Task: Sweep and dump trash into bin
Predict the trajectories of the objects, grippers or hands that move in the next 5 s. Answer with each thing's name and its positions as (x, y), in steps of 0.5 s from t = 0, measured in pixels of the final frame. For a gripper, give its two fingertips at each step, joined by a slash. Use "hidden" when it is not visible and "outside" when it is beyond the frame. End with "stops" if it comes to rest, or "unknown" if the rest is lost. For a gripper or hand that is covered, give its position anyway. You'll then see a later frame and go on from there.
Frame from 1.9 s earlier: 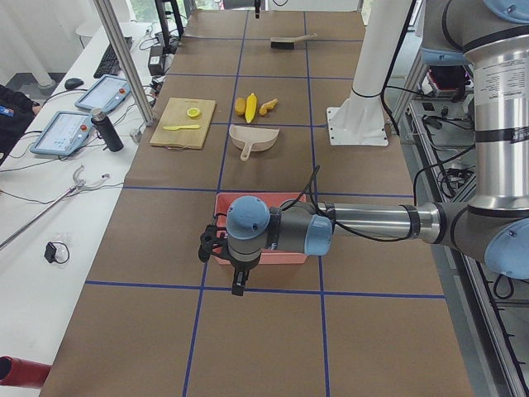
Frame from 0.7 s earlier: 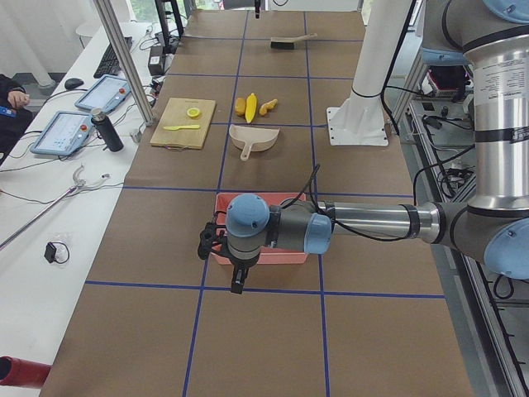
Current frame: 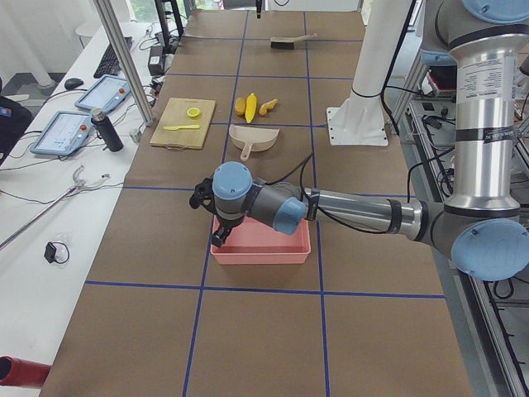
robot's left gripper: (222, 239)/(237, 216) (208, 178)/(228, 164) (219, 121)/(240, 113) (224, 111)/(246, 108) (228, 123)/(250, 123) (228, 133)/(249, 133) (228, 141)/(249, 141) (236, 146)/(256, 145) (239, 146)/(258, 145) stops
robot's right gripper: (260, 21)/(260, 14) (259, 20)/(259, 13) (257, 24)/(259, 17) (273, 32)/(275, 25) (291, 28)/(293, 21) (297, 30)/(299, 24) (299, 37)/(301, 31) (302, 40)/(304, 33) (306, 43)/(308, 35) (308, 44)/(309, 39) (309, 44)/(310, 42)

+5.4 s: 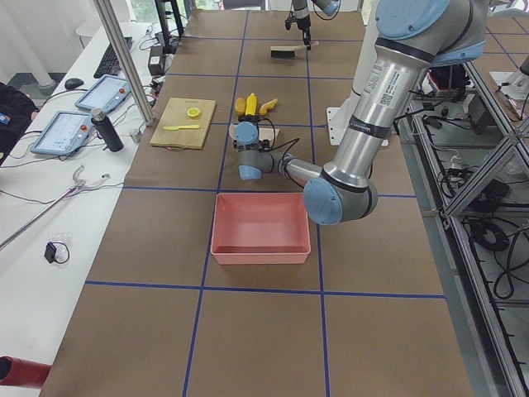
hand brush with black bristles: (288, 50) (281, 63) (275, 76) (273, 86) (271, 95) (269, 103) (266, 109) (266, 113) (266, 116) (259, 108) (248, 95)
toy ginger root: (268, 107) (268, 107) (268, 107) (267, 108) (267, 110) (265, 114) (264, 120) (263, 125) (263, 130) stops
robot's right gripper: (310, 52)/(310, 49) (304, 63)/(305, 60) (300, 76)/(300, 73) (300, 88)/(300, 86) (299, 98)/(299, 95) (295, 104)/(296, 101) (293, 110)/(294, 107) (294, 116)/(295, 113) (294, 119)/(295, 116) (288, 111)/(290, 108) (274, 93)/(275, 90)

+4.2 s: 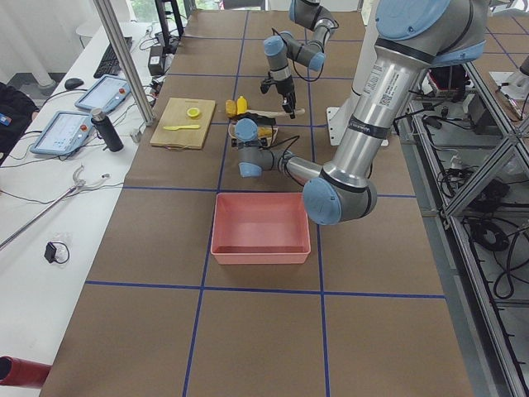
hand brush with black bristles: (266, 117) (255, 104) (244, 91) (238, 86) (238, 90) (237, 95) (240, 98) (249, 102) (258, 106) (258, 103) (254, 97)
yellow corn cob: (243, 110) (243, 110) (243, 110) (243, 110) (243, 111) (242, 111) (245, 113) (251, 117) (257, 120) stops
robot's right gripper: (294, 118)/(295, 116) (284, 104)/(285, 102) (270, 89)/(271, 86) (266, 82)/(265, 80) (264, 84)/(262, 81) (259, 88)/(257, 86) (268, 92)/(266, 89) (279, 94)/(276, 92) (286, 98)/(284, 96) (286, 99)/(284, 97) (282, 88)/(279, 85)

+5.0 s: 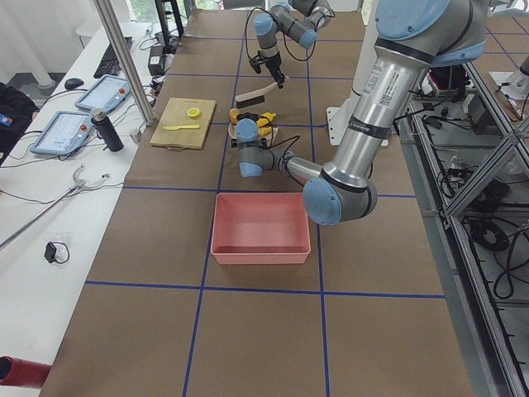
hand brush with black bristles: (254, 97) (248, 100) (243, 104) (244, 108) (252, 111) (259, 114) (261, 113) (258, 107) (254, 102) (253, 87) (255, 61)
brown toy potato: (236, 117) (236, 117) (236, 118) (236, 120) (236, 125) (236, 129) stops
robot's right gripper: (282, 89)/(279, 86) (274, 84)/(272, 81) (267, 94)/(265, 92) (270, 101)/(268, 98) (277, 104)/(275, 101) (283, 108)/(281, 106) (287, 112)/(285, 109) (289, 117)/(287, 115) (287, 107)/(285, 104) (277, 79)/(276, 76) (271, 50)/(271, 47)

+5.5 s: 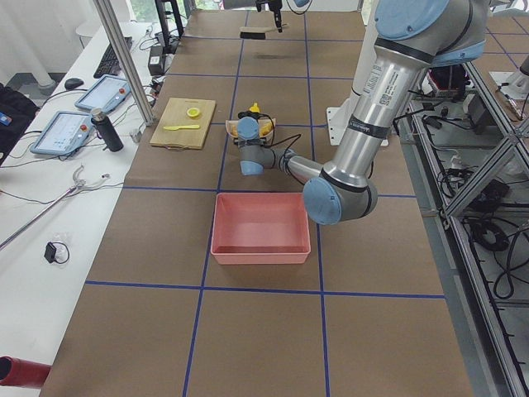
hand brush with black bristles: (257, 32) (264, 33) (267, 35) (268, 37) stops
beige dustpan: (250, 131) (250, 126) (249, 119) (245, 119) (241, 125) (242, 147) (245, 176) (249, 206) (250, 228) (246, 225) (242, 223)
yellow corn cob: (254, 117) (254, 112) (253, 105) (252, 104) (251, 109) (251, 131) (255, 159) (259, 187) (264, 209) (268, 210) (272, 212)
brown toy potato: (236, 128) (237, 123) (236, 117) (234, 117) (232, 124) (234, 144) (239, 171) (244, 198) (250, 218) (256, 211) (262, 205)
toy ginger root: (264, 129) (265, 124) (264, 118) hidden hidden hidden hidden hidden (277, 214) hidden hidden
robot's left gripper: (250, 144)/(250, 144) (251, 142)/(251, 142) (251, 132)/(251, 132) (243, 132)/(243, 132) (245, 138)/(245, 138) (254, 158)/(254, 158) (257, 191)/(257, 191) (268, 228)/(268, 228) (268, 239)/(268, 239) (261, 239)/(261, 239) (254, 238)/(254, 238)
robot's right gripper: (282, 34)/(282, 32) (289, 33)/(289, 31) (291, 36)/(291, 34) (291, 37)/(291, 35) (291, 39)/(291, 37) (291, 39)/(291, 37) (290, 40)/(290, 36) (282, 30)/(282, 25) (274, 13)/(275, 6) (271, 9)/(273, 2) (273, 7)/outside

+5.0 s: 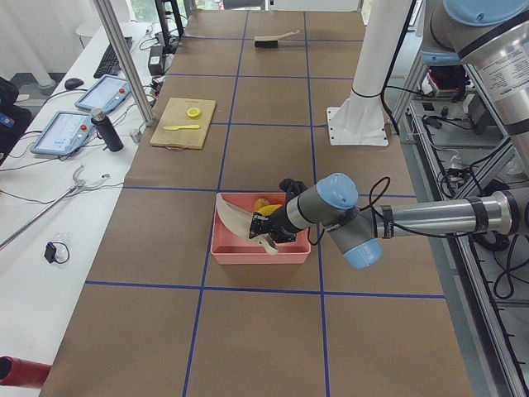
beige dustpan: (242, 223) (228, 222) (219, 218) (219, 201) (220, 180) (222, 159) (240, 143) (257, 136) (272, 134) (269, 135) (265, 135)
yellow corn cob: (272, 212) hidden (263, 232) stops
brown toy potato: (262, 205) (267, 208) hidden hidden hidden (279, 211) stops
robot's left gripper: (254, 238)/(254, 238) (242, 239)/(242, 239) (232, 234)/(232, 234) (229, 230)/(229, 230) (233, 204)/(233, 204) (233, 174)/(233, 174) (246, 150)/(246, 150) (268, 149)/(268, 149) (274, 145)/(274, 145) (266, 145)/(266, 145) (264, 146)/(264, 146)

